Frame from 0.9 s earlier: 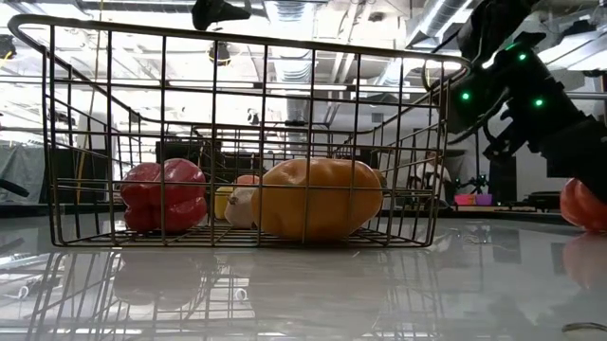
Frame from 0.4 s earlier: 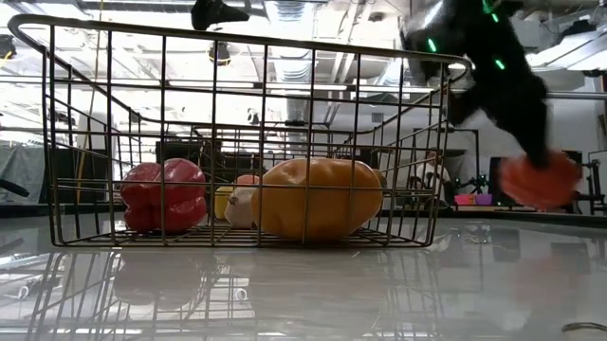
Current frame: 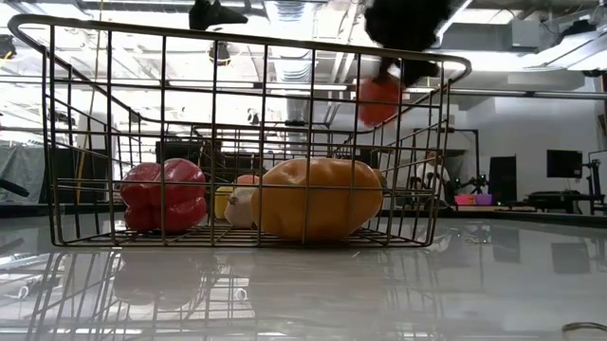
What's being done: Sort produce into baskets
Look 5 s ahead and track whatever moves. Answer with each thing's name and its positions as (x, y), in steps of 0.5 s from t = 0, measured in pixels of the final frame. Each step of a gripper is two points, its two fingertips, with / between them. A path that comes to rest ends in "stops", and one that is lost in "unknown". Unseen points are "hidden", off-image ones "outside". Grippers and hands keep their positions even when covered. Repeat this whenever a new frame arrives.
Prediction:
orange-red tomato: (378, 99) (322, 47) (311, 107) (283, 168) (272, 180) stops
white garlic bulb: (247, 207) (247, 207) (247, 207) (232, 206) (226, 205) stops
robot's left gripper: (248, 20)/outside (234, 21)/outside outside (218, 0)/outside (180, 11)/outside (162, 20)/outside (157, 44)/(158, 36) (148, 36)/(148, 36) (151, 29)/(151, 29) (166, 43)/(166, 43) (168, 57)/(168, 57)
robot's right gripper: (378, 84)/(393, 103) (328, 25)/(335, 58) outside/(341, 41) outside/(344, 35) outside/(374, 16) (394, 15)/(400, 49) (430, 27)/(429, 58) (461, 35)/(459, 46) (475, 50)/(474, 53) (474, 53)/(473, 57) (470, 62)/(469, 66)

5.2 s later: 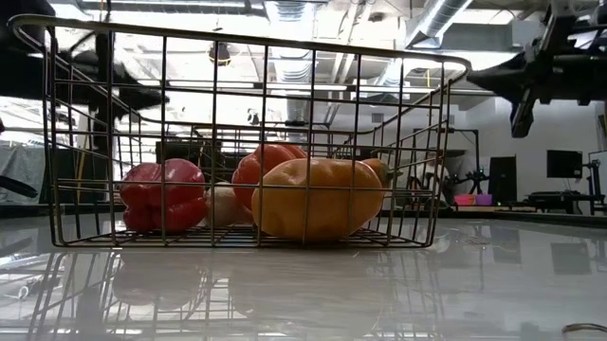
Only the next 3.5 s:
robot's left gripper: (170, 99)/(170, 99) (169, 111)/(169, 111) stops
robot's right gripper: (467, 78)/(466, 81) (463, 108)/(463, 112) (462, 118)/(462, 117) stops

